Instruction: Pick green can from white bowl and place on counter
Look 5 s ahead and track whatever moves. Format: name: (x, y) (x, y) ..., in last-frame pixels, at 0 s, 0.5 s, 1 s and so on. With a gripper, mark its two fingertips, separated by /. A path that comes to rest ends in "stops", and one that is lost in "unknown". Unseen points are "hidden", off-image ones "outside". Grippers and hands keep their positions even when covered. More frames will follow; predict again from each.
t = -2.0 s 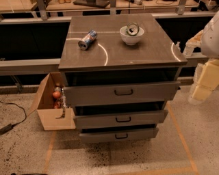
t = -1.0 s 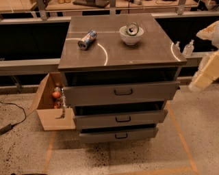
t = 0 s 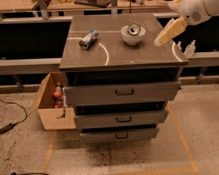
robot gripper: (156, 43)/(169, 4) (148, 34)/(160, 0) (147, 32)/(160, 0) (146, 33)/(160, 2) (143, 39)/(160, 8) (140, 43)/(159, 13) (137, 44)/(155, 15) (134, 44)/(153, 16) (132, 43)/(151, 16) (129, 43)/(147, 16) (127, 41)/(143, 17)

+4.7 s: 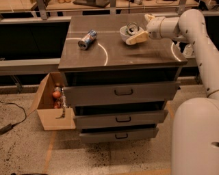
green can: (131, 31) (131, 31) (131, 31) (131, 29) (130, 27) (130, 21) (135, 15) (141, 12) (147, 15) (154, 17) (154, 23)
robot gripper: (128, 42)/(146, 16) (126, 40)/(142, 18) (126, 37)/(138, 20) (127, 33)/(135, 21) (127, 30)/(135, 18) (126, 24)/(135, 12) (131, 17)/(138, 5) (137, 11)/(144, 0) (143, 12)/(150, 2) (149, 14)/(155, 3) (149, 19)/(155, 9)

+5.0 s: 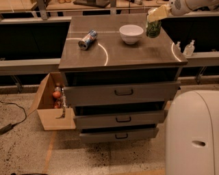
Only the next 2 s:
green can: (154, 23) (149, 30) (147, 35) (146, 38) (146, 38)
robot gripper: (149, 19)/(155, 9) (144, 25)/(151, 16) (142, 30)/(149, 22) (142, 33)/(149, 24) (142, 36)/(151, 24)

